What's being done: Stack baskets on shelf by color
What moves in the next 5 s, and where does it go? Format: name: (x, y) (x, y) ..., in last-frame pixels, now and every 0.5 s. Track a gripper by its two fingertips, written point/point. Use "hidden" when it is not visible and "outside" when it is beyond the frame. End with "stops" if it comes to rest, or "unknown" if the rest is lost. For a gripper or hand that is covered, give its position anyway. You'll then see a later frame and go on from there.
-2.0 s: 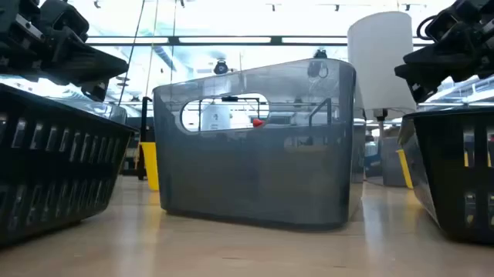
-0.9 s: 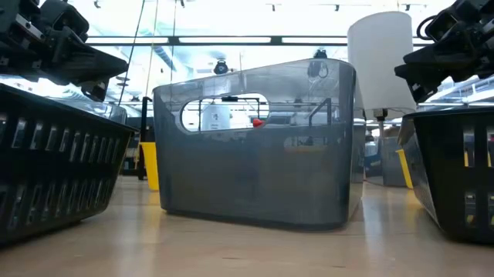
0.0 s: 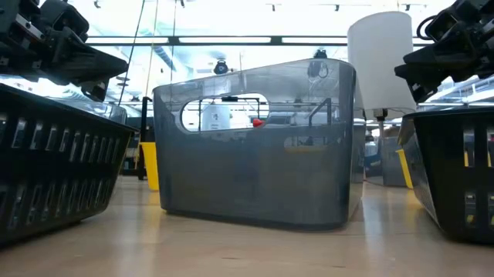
robot's right gripper: (401, 56)/(391, 67) (401, 56)/(391, 67) (392, 42)/(384, 54) outside (362, 4)/(360, 14) (364, 77)/(364, 81) (390, 49)/(384, 59) (398, 23)/(386, 38) outside/(316, 5) outside outside/(252, 30)

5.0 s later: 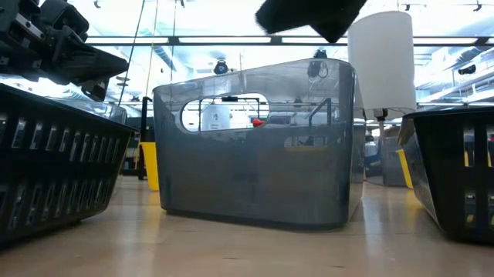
translucent gray bin: (256, 146) (256, 146) (271, 149) (288, 152) (304, 134) (303, 60) (351, 34) (417, 51) (427, 86) (424, 111) (420, 118)
robot's right gripper: outside/(252, 30) (189, 60)/(208, 84) (217, 130)/(232, 137) (252, 160)/(255, 162) (265, 155)/(266, 156) (259, 56)/(259, 57) (341, 9)/(340, 10) (414, 30)/(413, 31) (417, 78)/(416, 79) (414, 106)/(414, 107) (412, 113)/(412, 113)

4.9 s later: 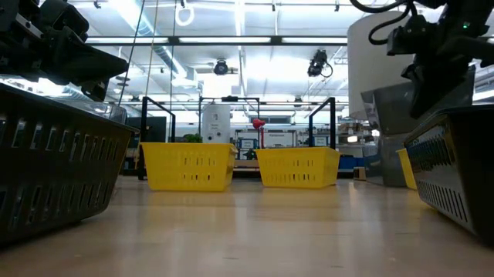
translucent gray bin: (421, 116) (417, 128) (417, 132) (414, 135) (411, 140) (409, 145) (409, 145) (409, 145) hidden hidden hidden
translucent gray bin: (401, 160) (401, 160) (413, 158) (411, 156) (408, 155) (408, 155) (408, 155) (408, 155) hidden hidden hidden
black slotted basket: (462, 171) (462, 171) (462, 169) (461, 161) (462, 155) (463, 154) (463, 154) (463, 154) (446, 146) (428, 138) (428, 138)
yellow slotted basket: (438, 168) (438, 168) (451, 168) (456, 167) (458, 165) (458, 165) (458, 165) (458, 165) hidden hidden hidden
robot's right gripper: (414, 112)/(413, 112) (412, 126)/(411, 126) (401, 121)/(401, 121) (402, 124)/(401, 125) (392, 102)/(391, 111) (388, 70)/(383, 83) (443, 110)/(412, 114) (442, 151)/(408, 149) (440, 149)/(435, 149) (438, 100)/(435, 100) (339, 13)/(337, 14)

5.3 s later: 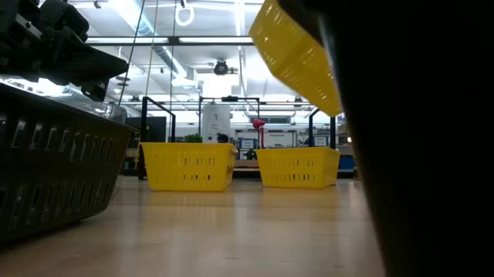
yellow slotted basket: (303, 55) (300, 89) (303, 118) (318, 137) (315, 140) (311, 139) (311, 138) (314, 132) (322, 132) (327, 149) (328, 156)
yellow slotted basket: (298, 168) (298, 168) (301, 167) (312, 164) (317, 168) (312, 168) (312, 168) (313, 168) (320, 168) (328, 168) (328, 168)
robot's right gripper: (295, 31)/(294, 31) (284, 66)/(283, 66) (286, 98)/(285, 98) (304, 115)/(300, 115) (291, 109)/(276, 105) (293, 109)/(278, 107) (288, 128)/(286, 128) (290, 116)/(290, 116) (304, 127)/(302, 127) (301, 137)/(289, 135) (213, 99)/(209, 95)

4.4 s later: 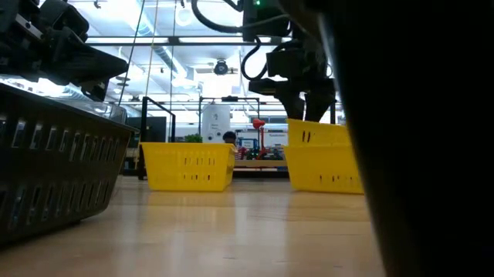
yellow slotted basket: (327, 147) (328, 154) (329, 161) (329, 164) (329, 164) (329, 164) (329, 164) (328, 163) (327, 163) (314, 162) (311, 162)
yellow slotted basket: (328, 168) (328, 168) (329, 168) (329, 168) (329, 168) (329, 168) (329, 168) (328, 167) (327, 167) (315, 166) (312, 166)
yellow slotted basket: (188, 166) (188, 166) (188, 166) (190, 166) (194, 166) (207, 154) (238, 137) (278, 140) (318, 143) (314, 152) (311, 154)
robot's right gripper: (304, 137)/(296, 137) (247, 118)/(234, 113) (219, 116)/(225, 116) (207, 134)/(217, 134) (212, 159)/(217, 156) (221, 146)/(222, 146) (261, 94)/(262, 94) (310, 78)/(311, 78) (332, 103)/(333, 103) (332, 126)/(333, 127) (311, 93)/(315, 99)

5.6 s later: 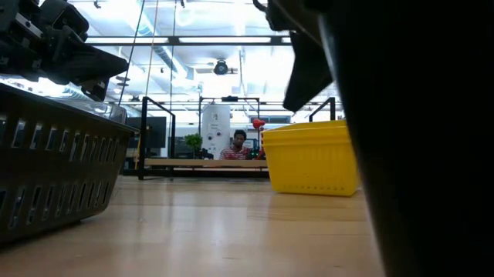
yellow slotted basket: (311, 162) (311, 162) (315, 162) (307, 148) (299, 134) (291, 121) (295, 130) (299, 140) stops
yellow slotted basket: (312, 166) (312, 166) (315, 165) (307, 151) (299, 137) (291, 123) (295, 133) (299, 142) stops
yellow slotted basket: (311, 155) (311, 155) (315, 158) (307, 145) (299, 132) (291, 119) (295, 128) (299, 138) stops
robot's right gripper: (284, 103)/(290, 107) (293, 149)/(297, 145) (311, 160)/(311, 159) (298, 71)/(298, 71) (283, 97)/(283, 97) (285, 115)/(285, 115) (295, 128)/(295, 128) (297, 129)/(297, 127) (288, 113)/(290, 112) (268, 64)/(268, 71) outside

